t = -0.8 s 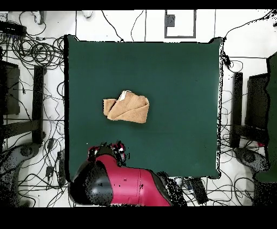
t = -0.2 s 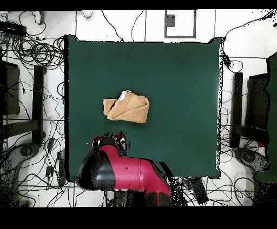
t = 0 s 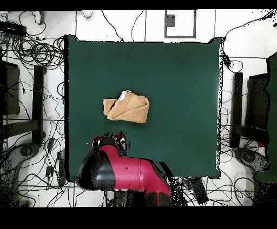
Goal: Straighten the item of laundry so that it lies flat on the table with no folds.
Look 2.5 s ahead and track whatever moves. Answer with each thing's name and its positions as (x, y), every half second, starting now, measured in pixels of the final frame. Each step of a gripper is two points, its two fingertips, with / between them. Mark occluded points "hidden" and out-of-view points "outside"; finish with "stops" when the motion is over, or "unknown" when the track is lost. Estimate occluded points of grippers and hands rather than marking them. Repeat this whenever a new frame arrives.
gripper: (111, 131)/(120, 130) (115, 123)/(125, 122) (117, 113)/(127, 112) (118, 100)/(127, 99) (118, 98)/(127, 98) (115, 100)/(123, 100)

